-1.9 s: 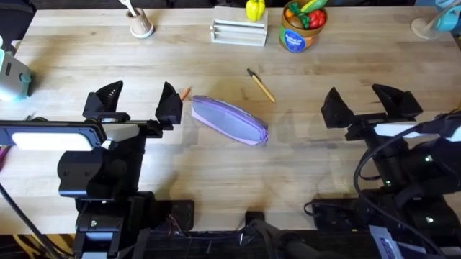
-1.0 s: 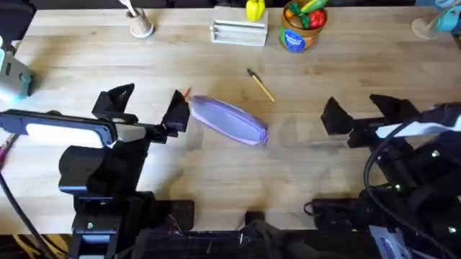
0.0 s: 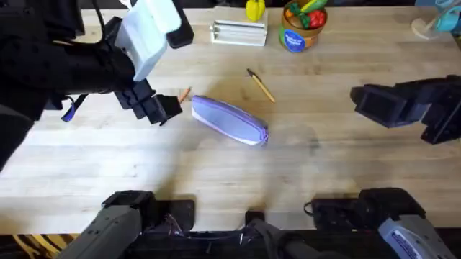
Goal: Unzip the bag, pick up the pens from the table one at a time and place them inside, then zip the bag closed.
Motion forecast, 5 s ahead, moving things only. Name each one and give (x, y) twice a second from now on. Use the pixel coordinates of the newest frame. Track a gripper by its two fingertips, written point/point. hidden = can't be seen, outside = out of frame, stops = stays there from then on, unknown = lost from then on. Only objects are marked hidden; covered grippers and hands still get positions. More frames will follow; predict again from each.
robot's left gripper: (159, 55)/(179, 94) (197, 83)/(195, 118) (206, 89)/(203, 122) (206, 93)/(202, 125) (203, 107)/(203, 107) stops
robot's right gripper: (357, 85)/(399, 82) (353, 87)/(393, 84) (353, 87)/(393, 84) (353, 87)/(393, 84) (353, 87)/(393, 84) (316, 120)/(342, 126) (288, 127)/(313, 120) (267, 139)/(291, 127) (251, 138)/(274, 128) (253, 136)/(263, 131) (257, 137)/(262, 135)

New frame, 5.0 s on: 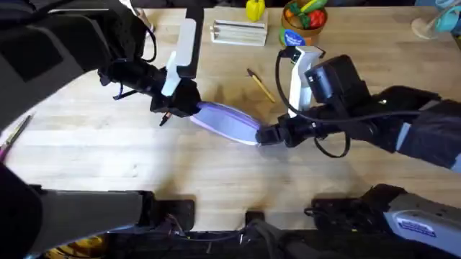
purple zippered pencil pouch: (229, 122) (229, 122) (228, 124) (229, 123) (231, 119) (228, 109) (222, 105) (220, 106) stops
robot's left gripper: (203, 107)/(203, 107) (203, 107)/(203, 107) (203, 107)/(203, 107) (203, 107)/(203, 108) (204, 107)/(204, 107) (202, 107)/(202, 107) (200, 108)/(200, 108) (198, 110)/(198, 110) (199, 109)/(199, 109) (202, 96)/(200, 120) (203, 93)/(199, 125)
robot's right gripper: (257, 137)/(262, 135) (259, 136)/(261, 135) (262, 135)/(263, 134) (264, 135)/(264, 135) (271, 110)/(271, 110) (239, 90)/(239, 90) (201, 92)/(201, 92) (190, 104)/(190, 104) (193, 109)/(221, 96) (221, 97)/(243, 70) (229, 101)/(232, 61)

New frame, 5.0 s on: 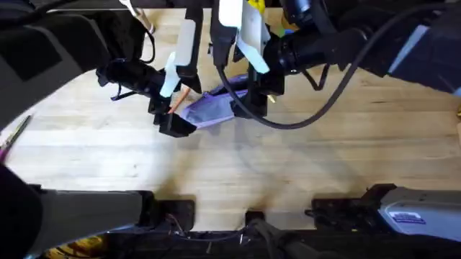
yellow pen: (261, 85) (261, 85) (261, 85) (261, 85) (261, 85) (261, 85) (261, 85) (261, 85) (261, 85) (269, 82) (247, 39)
robot's left gripper: (203, 93)/(199, 125) (170, 83)/(175, 117) stops
robot's right gripper: (229, 101)/(232, 61) (232, 87)/(232, 86) (220, 95)/(220, 95) (217, 102)/(217, 102) (220, 118)/(214, 87) (224, 81)/(228, 43) (264, 47)/(292, 39) (262, 79)/(289, 68) (259, 89)/(280, 79) (270, 81)/(270, 81) (250, 42)/(250, 41)

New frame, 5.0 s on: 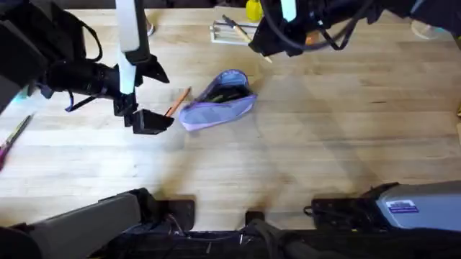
yellow pen: (247, 39) hidden hidden hidden hidden (224, 104) stops
robot's left gripper: (170, 82)/(176, 116) (170, 82)/(176, 116) (170, 82)/(176, 116) (170, 82)/(176, 116) (170, 82)/(176, 116) (163, 73)/(173, 106) (154, 73)/(175, 95) (158, 80)/(182, 98) (161, 93)/(182, 108) (161, 94)/(182, 109) (159, 95)/(179, 110)
robot's right gripper: (250, 42)/(250, 41) (245, 76)/(245, 76) (236, 88)/(236, 88) (221, 109)/(221, 109) (228, 120)/(209, 93) (233, 94)/(225, 56) (230, 49)/(243, 9) (245, 21)/(271, 2) stops

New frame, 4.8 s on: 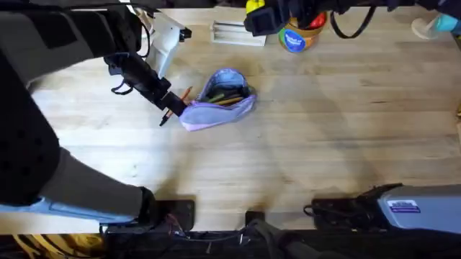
orange pen: (176, 106) (172, 104) (170, 103) (170, 103) (171, 103) (174, 102) (175, 79) (215, 59) (241, 76) (229, 91) (218, 99)
robot's left gripper: (159, 95)/(180, 110) (165, 101)/(171, 105) (167, 102)/(171, 104) (172, 101)/(175, 105) (179, 101)/(179, 101) (179, 101)/(179, 101) (177, 76)/(177, 76) (215, 58)/(215, 58) (253, 75)/(253, 75) (226, 95)/(226, 95) (214, 92)/(230, 106)
robot's right gripper: (246, 20)/(272, 3) (246, 20)/(272, 3) (246, 20)/(272, 3) (245, 20)/(272, 3) (246, 20)/(272, 3) (245, 17)/outside outside (289, 29)/(322, 12) (285, 55)/(315, 40) (285, 52)/(315, 37) (284, 49)/(314, 34)

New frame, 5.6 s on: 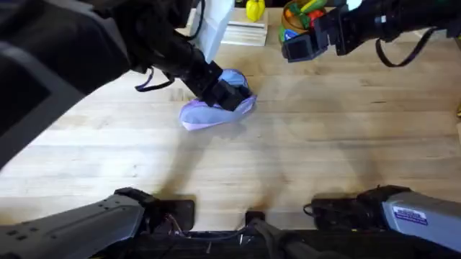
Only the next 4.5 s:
robot's left gripper: (212, 74)/(236, 97) (177, 73)/(200, 99) (157, 79)/(179, 103) (164, 89)/(175, 117) (169, 104)/(175, 128) stops
robot's right gripper: (284, 49)/(314, 33) (283, 45)/(314, 37) (262, 55)/(292, 53) (216, 75)/(244, 62) (176, 88)/(199, 68) (175, 113)/(196, 97) (178, 117)/(199, 101) (181, 116)/(194, 106) (178, 120)/(189, 111) (182, 117)/(187, 113)

